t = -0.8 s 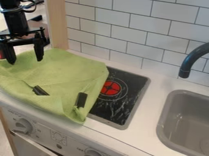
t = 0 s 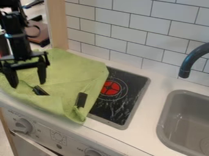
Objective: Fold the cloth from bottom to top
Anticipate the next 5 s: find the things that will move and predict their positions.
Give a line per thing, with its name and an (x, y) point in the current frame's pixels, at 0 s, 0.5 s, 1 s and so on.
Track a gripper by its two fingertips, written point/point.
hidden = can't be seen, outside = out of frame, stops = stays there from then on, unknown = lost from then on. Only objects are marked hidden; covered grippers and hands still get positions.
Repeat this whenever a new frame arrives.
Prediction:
green cloth: (56, 82) (56, 82) (56, 82) (56, 83) (57, 82) (58, 78) (60, 76) (62, 76) (62, 77) (62, 78) (62, 79)
black robot gripper: (14, 88)/(42, 84) (23, 91)/(44, 88) (31, 94)/(45, 93) (38, 91)/(45, 90) (45, 72)/(50, 71) (58, 56)/(63, 54) (73, 59)/(77, 58) (79, 69)/(84, 68) (78, 73)/(86, 71) (74, 65)/(89, 62) (70, 57)/(92, 53)

